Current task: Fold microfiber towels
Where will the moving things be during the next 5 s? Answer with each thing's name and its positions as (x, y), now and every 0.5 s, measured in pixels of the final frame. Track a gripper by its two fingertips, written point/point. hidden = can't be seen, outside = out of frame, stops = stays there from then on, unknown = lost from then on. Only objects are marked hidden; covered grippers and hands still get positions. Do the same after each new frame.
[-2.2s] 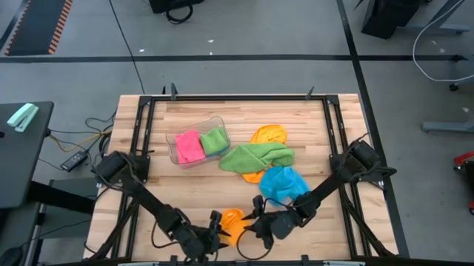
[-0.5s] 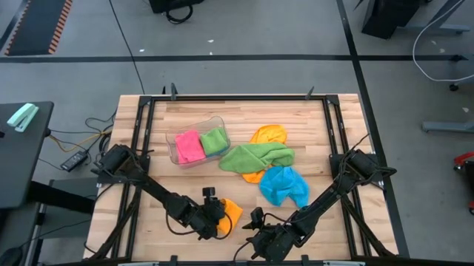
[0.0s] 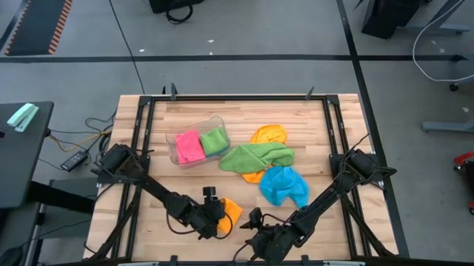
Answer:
folded orange towel: (228, 216) (227, 214) (228, 214) (228, 214) (228, 214) (228, 214) (225, 211) (220, 204) (211, 188) (205, 162) (193, 145)
robot's left gripper: (224, 203)/(224, 212) (224, 203)/(225, 212) (222, 215)/(220, 224) (226, 219)/(222, 233) (226, 217)/(219, 230) (222, 212)/(217, 221) (219, 215)/(219, 216) (213, 208)/(213, 209) (206, 197)/(205, 197) (200, 169)/(200, 170) (190, 149)/(190, 150)
robot's right gripper: (245, 241)/(240, 226) (239, 232)/(232, 218) (242, 227)/(237, 213) (241, 225)/(239, 210) (241, 225)/(239, 210) (240, 226)/(238, 210) (240, 227)/(238, 211) stops

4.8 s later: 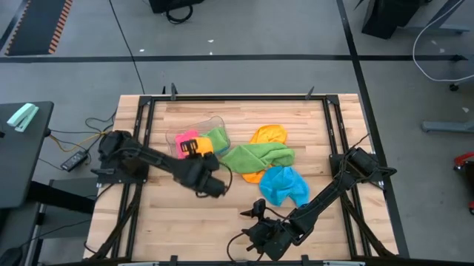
folded orange towel: (199, 149) (184, 140) (183, 143) (184, 144) stops
robot's left gripper: (197, 156)/(198, 157) (185, 146)/(185, 147) (184, 147)/(184, 150) (183, 148)/(185, 156) (193, 154)/(195, 163) (218, 186)/(219, 193) (212, 207)/(211, 209) (219, 215)/(218, 215) (204, 201)/(204, 201) (192, 176)/(192, 177) (194, 152)/(195, 153)
robot's right gripper: (242, 230)/(241, 213) (241, 229)/(240, 212) (241, 229)/(240, 212) (241, 229)/(240, 212) (241, 229)/(240, 212) (241, 229)/(240, 212) (237, 201)/(239, 187) (245, 184)/(247, 172) (249, 180)/(250, 169) (252, 168)/(254, 158) (250, 159)/(253, 150)

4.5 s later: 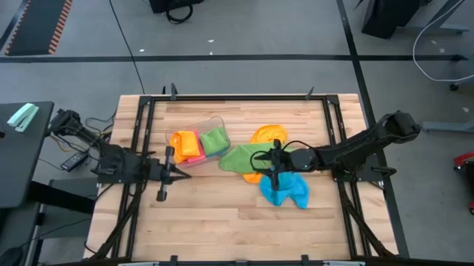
robot's left gripper: (192, 176)/(192, 177) (194, 152)/(195, 153) (193, 138)/(193, 139) (192, 133)/(193, 133) (195, 136)/(195, 138) (197, 139)/(198, 140) stops
robot's right gripper: (252, 168)/(254, 158) (250, 159)/(253, 150) (246, 153)/(248, 143) (250, 150)/(252, 140) (239, 158)/(239, 149) (237, 163)/(236, 153) (234, 167)/(233, 157) (227, 170)/(226, 160) (221, 171)/(221, 162) (223, 170)/(222, 163) (226, 169)/(226, 169)

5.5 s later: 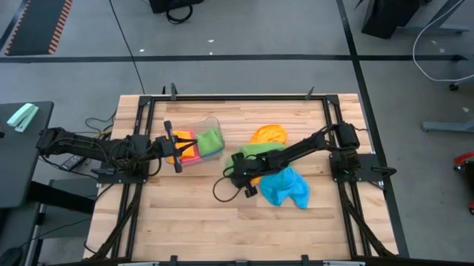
green microfiber towel: (257, 159) (259, 164) (259, 163) (261, 158) (261, 156) (258, 154) (255, 146) (251, 142) (247, 138) (245, 137) (242, 137)
robot's left gripper: (198, 140)/(198, 142) (198, 140)/(198, 141) (198, 142)/(199, 142) (199, 146)/(199, 148) (199, 145)/(199, 147) (206, 146)/(207, 149) (212, 142)/(213, 150) (226, 140)/(228, 155) (235, 139)/(238, 154) (234, 137)/(236, 148) (227, 139)/(228, 140)
robot's right gripper: (233, 179)/(233, 179) (237, 199)/(237, 199) (234, 198)/(234, 198) (236, 167)/(236, 167) (244, 149)/(244, 149) (251, 134)/(251, 134) (253, 116)/(253, 116) (254, 101)/(254, 101) (245, 104)/(245, 104) (244, 104)/(244, 104) (247, 109)/(247, 109)

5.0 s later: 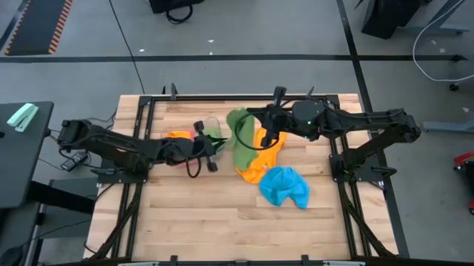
green microfiber towel: (242, 137) (236, 146) (240, 176) (235, 194) (235, 183) (235, 182) (235, 184) (235, 186) (236, 187) stops
robot's left gripper: (227, 139)/(228, 140) (226, 143)/(227, 144) (216, 164)/(216, 166) (209, 170)/(209, 171) (209, 154)/(209, 155) (210, 155)/(210, 156) (215, 166)/(215, 167) (215, 174)/(215, 176) (216, 188)/(216, 188) (216, 192)/(216, 192) (215, 194)/(215, 196)
robot's right gripper: (247, 109)/(247, 109) (253, 138)/(253, 138) (273, 172)/(273, 171) (273, 175)/(273, 175) (267, 143)/(267, 143) (265, 147)/(265, 147) (262, 155)/(262, 155) (262, 164)/(262, 164) (261, 187)/(261, 187) (263, 193)/(262, 193) (264, 198)/(264, 198)

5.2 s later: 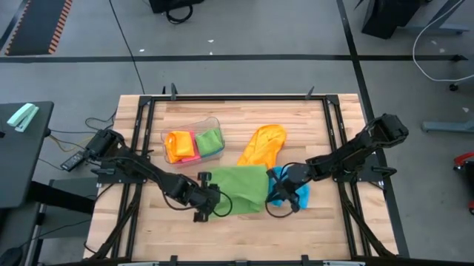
robot's left gripper: (215, 198)/(214, 199) (216, 200)/(216, 202) (216, 199)/(216, 203) (220, 199)/(219, 206) (222, 193)/(221, 199) (222, 192)/(222, 198) (223, 192)/(223, 199) (223, 192)/(223, 199) (223, 192)/(223, 199) (230, 194)/(230, 201) (230, 194)/(231, 201)
robot's right gripper: (265, 203)/(265, 202) (266, 205)/(266, 205) (266, 205)/(264, 202) (269, 206)/(265, 199) (270, 201)/(266, 194) (263, 191)/(260, 184) (262, 191)/(260, 184) (263, 194)/(260, 187) (263, 194)/(260, 187) (257, 196)/(254, 189) (257, 196)/(254, 189)

